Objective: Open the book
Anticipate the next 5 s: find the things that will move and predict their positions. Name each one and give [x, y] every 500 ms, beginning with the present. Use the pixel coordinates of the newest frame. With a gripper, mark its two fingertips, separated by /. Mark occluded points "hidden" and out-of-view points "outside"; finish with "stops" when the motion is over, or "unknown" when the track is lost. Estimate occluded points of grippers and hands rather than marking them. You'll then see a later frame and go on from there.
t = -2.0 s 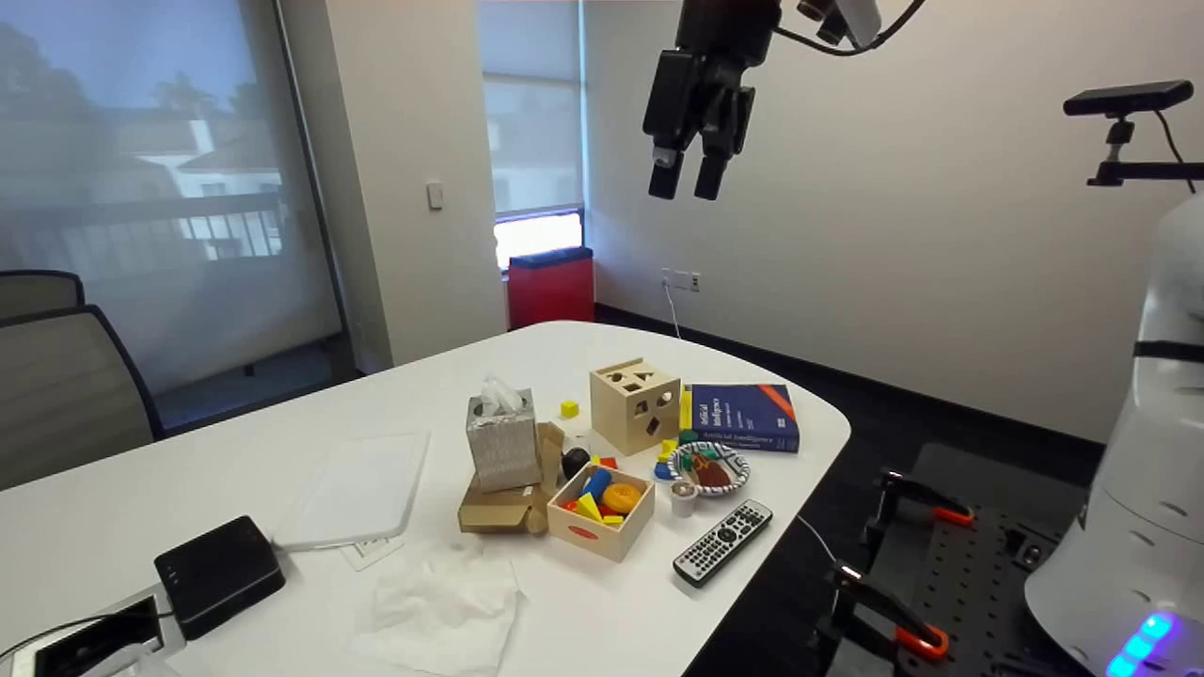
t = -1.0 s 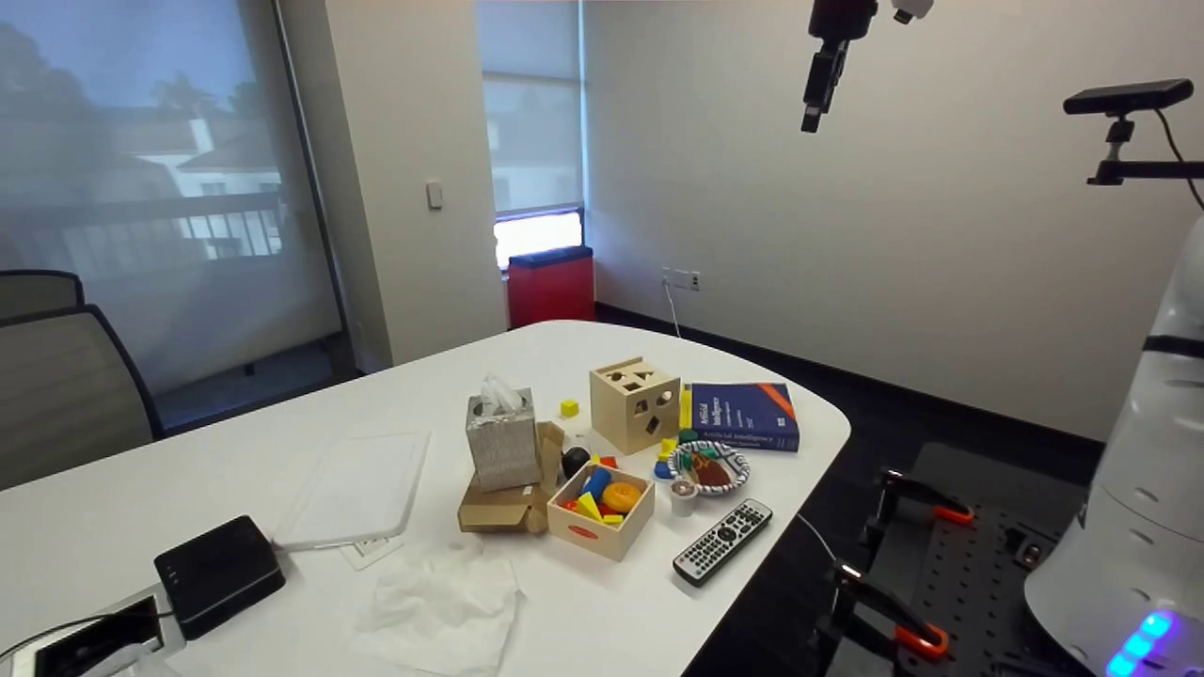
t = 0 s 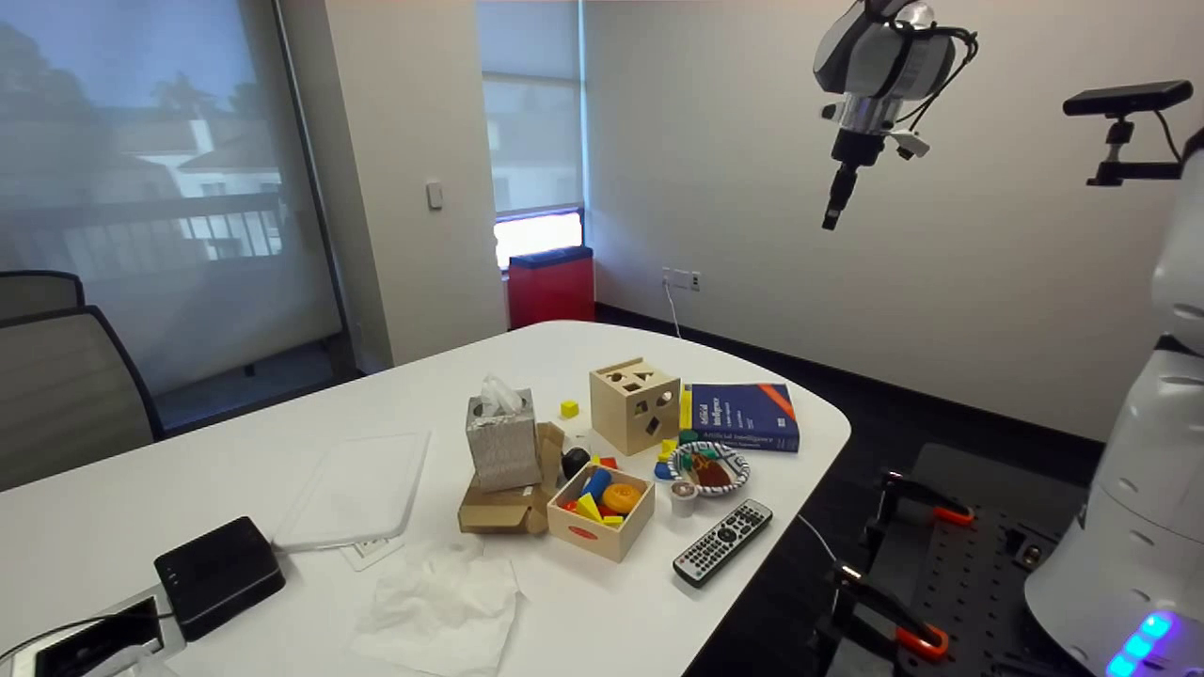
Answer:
gripper: [831, 216]/[830, 228] [831, 239]/[829, 251] [827, 245]/[825, 256] [802, 283]/[802, 292] [785, 326]/[786, 332] [781, 359]/[779, 366] [773, 377]/[771, 384] [774, 387]/[773, 392] [771, 388]/[771, 390] [766, 380]/[765, 385] [766, 391]/[766, 396]

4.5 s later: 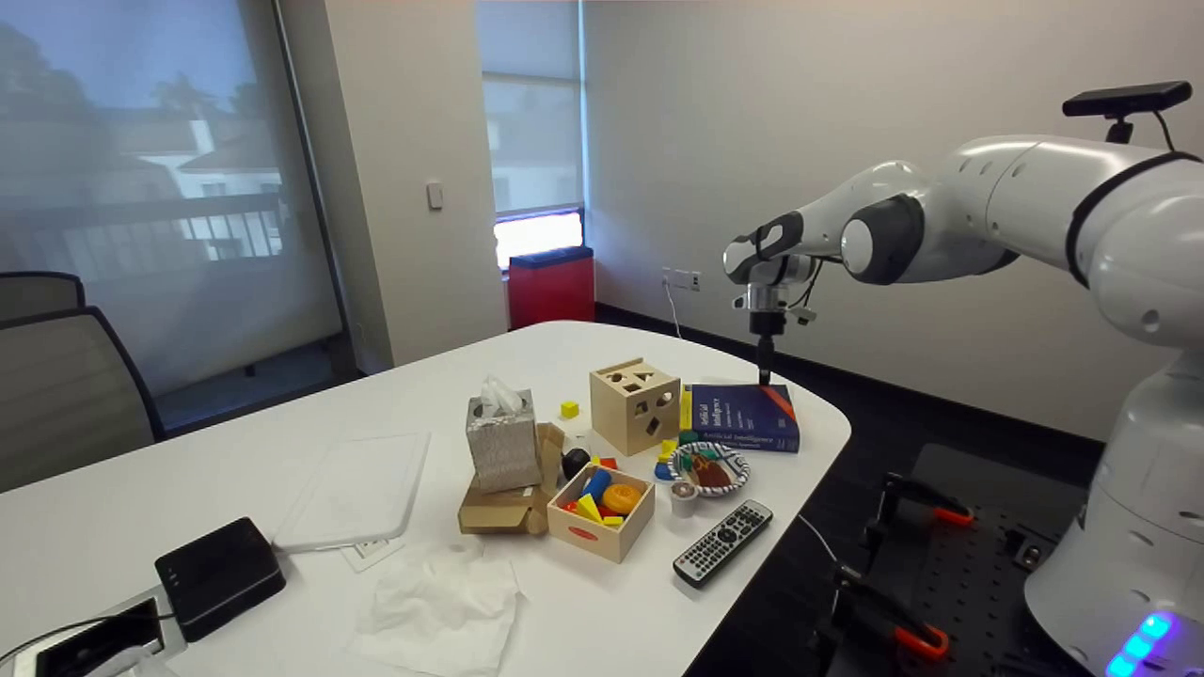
blue textbook: [739, 416] [739, 415] [739, 414] [739, 412] [739, 407] [739, 404] [739, 403] [743, 406] [745, 413] [744, 427] [743, 442]
gripper: [766, 381]/[765, 386] [766, 391]/[766, 396] [762, 396]/[763, 397] [757, 397]/[759, 396] [745, 388]/[751, 383] [747, 388]/[756, 378] [746, 386]/[759, 370] [742, 388]/[758, 367] [749, 395]/[765, 367] [754, 419]/[769, 388] [739, 455]/[753, 427]

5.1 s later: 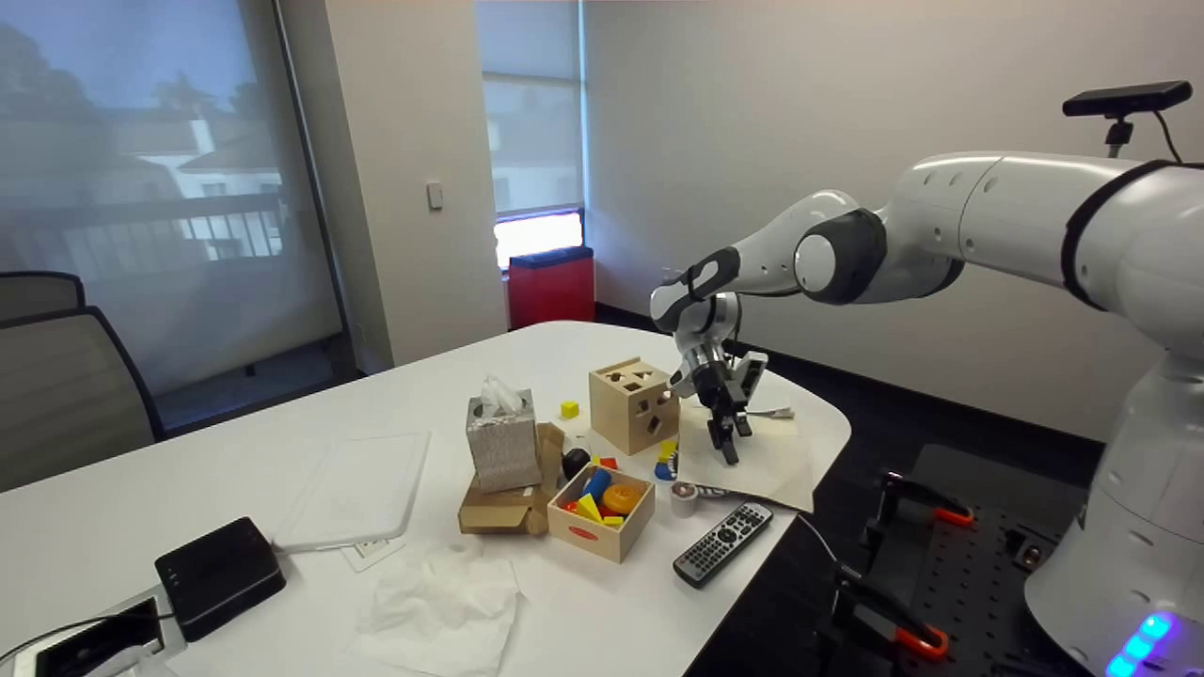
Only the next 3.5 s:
gripper: [734, 462]/[747, 437] [726, 462]/[736, 442] [714, 437]/[723, 423] [697, 397]/[699, 395] [695, 373]/[688, 377] [699, 372]/[691, 378] [706, 373]/[699, 380] [713, 370]/[705, 377]

